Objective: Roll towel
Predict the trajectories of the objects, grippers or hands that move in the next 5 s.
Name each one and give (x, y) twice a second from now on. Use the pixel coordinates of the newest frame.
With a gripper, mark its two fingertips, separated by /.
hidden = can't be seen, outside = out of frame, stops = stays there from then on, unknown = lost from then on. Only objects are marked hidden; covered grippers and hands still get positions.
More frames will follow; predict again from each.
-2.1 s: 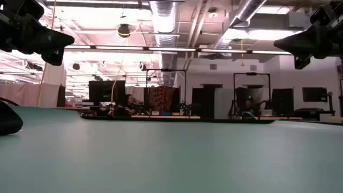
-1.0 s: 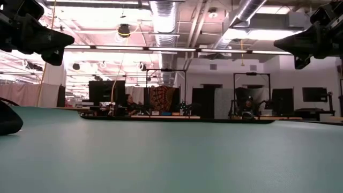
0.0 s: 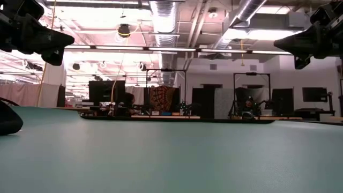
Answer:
left gripper: (74, 41)/(73, 38) (74, 41)/(73, 38) (77, 42)/(76, 39) (80, 36)/(79, 33) (76, 19)/(70, 11) outside outside (53, 23)/(46, 5) (54, 40)/(49, 29) (43, 48)/(39, 40) (20, 65)/(18, 55)
right gripper: (274, 45)/(274, 42) (274, 45)/(274, 42) (274, 43)/(274, 40) (275, 36)/(275, 33) (275, 21)/(280, 11) (278, 4)/(289, 0) (272, 3)/(282, 0) (262, 7)/(269, 0) (259, 14)/(263, 3) (258, 21)/(262, 10) (258, 26)/(262, 16)

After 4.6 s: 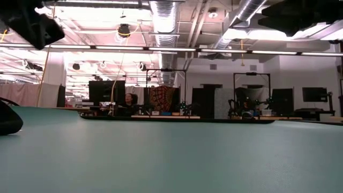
black towel: (6, 119) (6, 119) (6, 119) (6, 119) (15, 115) (29, 107) (107, 93) (137, 91) (133, 93) (131, 94) (123, 94)
left gripper: (40, 49)/(37, 41) (15, 69)/(14, 59) (3, 86)/(0, 76) (5, 102)/(0, 96) (19, 97)/(16, 94) (44, 77)/(42, 76) (122, 13)/(119, 12) (127, 5)/(124, 5) (118, 9)/(114, 9) (114, 12)/(109, 11) (111, 14)/(105, 13)
right gripper: (258, 22)/(262, 12) (258, 27)/(262, 17) (258, 32)/(261, 23) (258, 34)/(260, 26) (257, 34)/(260, 25) (256, 34)/(259, 23) (226, 42)/(225, 34) (183, 48)/(183, 44) (159, 62)/(158, 56) (149, 80)/(146, 69) (140, 76)/(140, 72)

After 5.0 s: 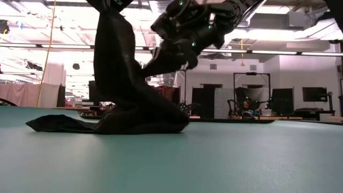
black towel: (123, 94) (152, 91) (181, 87) (209, 83) (214, 84) (220, 86) stops
left gripper: (111, 14)/(105, 13) (123, 15)/(117, 13) (134, 15)/(129, 13) (151, 12)/(147, 10) (176, 45)/(173, 42) (200, 78)/(198, 74) (196, 82)/(199, 76) (192, 86)/(200, 79) (185, 82)/(194, 76) (188, 65)/(189, 62) (206, 54)/(204, 49)
right gripper: (140, 76)/(140, 72) (168, 56)/(169, 53) (196, 35)/(198, 35) (212, 19)/(217, 20) (213, 17)/(217, 18) (214, 15)/(218, 16) (214, 15)/(219, 16) (215, 16)/(219, 16) (215, 16)/(220, 16) (214, 14)/(218, 14) (211, 11)/(216, 12)

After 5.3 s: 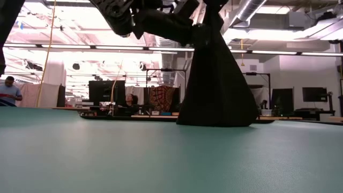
black towel: (218, 87) (218, 87) (218, 87) (210, 83) (191, 74) (222, 81) (224, 83) (224, 83) (221, 83) (213, 86) (216, 91)
left gripper: (217, 43)/(215, 35) (216, 47)/(215, 40) (213, 47)/(213, 44) (191, 45)/(191, 42) (143, 25)/(145, 23) (138, 39)/(139, 36) (188, 70)/(191, 60) (206, 66)/(222, 52) (205, 73)/(225, 60) (174, 96)/(188, 91) (162, 83)/(170, 79)
right gripper: (211, 10)/(215, 11) (211, 10)/(215, 11) (211, 10)/(215, 11) (212, 7)/(216, 8) (213, 0)/(218, 0) (218, 0)/(222, 0) (217, 0)/(221, 0) (216, 0)/(221, 0) (214, 0)/(218, 0) (209, 0)/(213, 0) (215, 11)/(219, 12)

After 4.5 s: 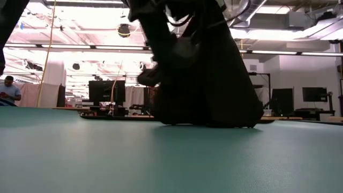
black towel: (213, 86) (216, 91) (218, 95) (219, 99) (220, 102) stops
left gripper: (174, 96)/(188, 91) (162, 83)/(170, 79) (151, 70)/(153, 66) (176, 81)/(178, 76) (200, 92)/(204, 85) (199, 100)/(206, 93) (205, 109)/(212, 101) (209, 106)/(213, 101) (202, 117)/(206, 114) (181, 99)/(190, 95) (174, 113)/(197, 117)
right gripper: (209, 0)/(213, 0) (215, 11)/(219, 12) (221, 23)/(225, 24) (214, 38)/(217, 39) (206, 53)/(210, 55) (206, 53)/(210, 55) (206, 53)/(210, 55) (206, 53)/(210, 55) (205, 52)/(208, 54) (207, 53)/(211, 55) (208, 54)/(212, 56)

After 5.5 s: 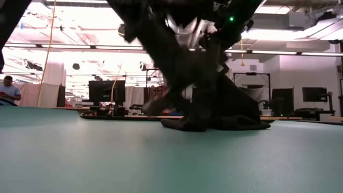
black towel: (220, 102) (215, 101) (211, 101) (207, 100) (207, 100) (206, 100) (176, 85) (154, 66) (149, 71) (144, 76) (139, 81)
left gripper: (192, 116)/(205, 115) (180, 106)/(190, 104) (168, 95)/(175, 93) (156, 85)/(160, 82) (162, 111)/(166, 105) (153, 118)/(155, 115) (124, 66)/(128, 64) (107, 21)/(111, 20) (104, 15)/(108, 13) (101, 8)/(105, 7) (98, 2)/(102, 1)
right gripper: (208, 54)/(212, 56) (208, 54)/(212, 56) (208, 54)/(212, 56) (208, 54)/(212, 56) (208, 54)/(212, 56) (208, 54)/(212, 56) (203, 46)/(206, 48) (199, 8)/(203, 10) (202, 7)/(206, 8) (206, 5)/(210, 6) (210, 4)/(214, 5)

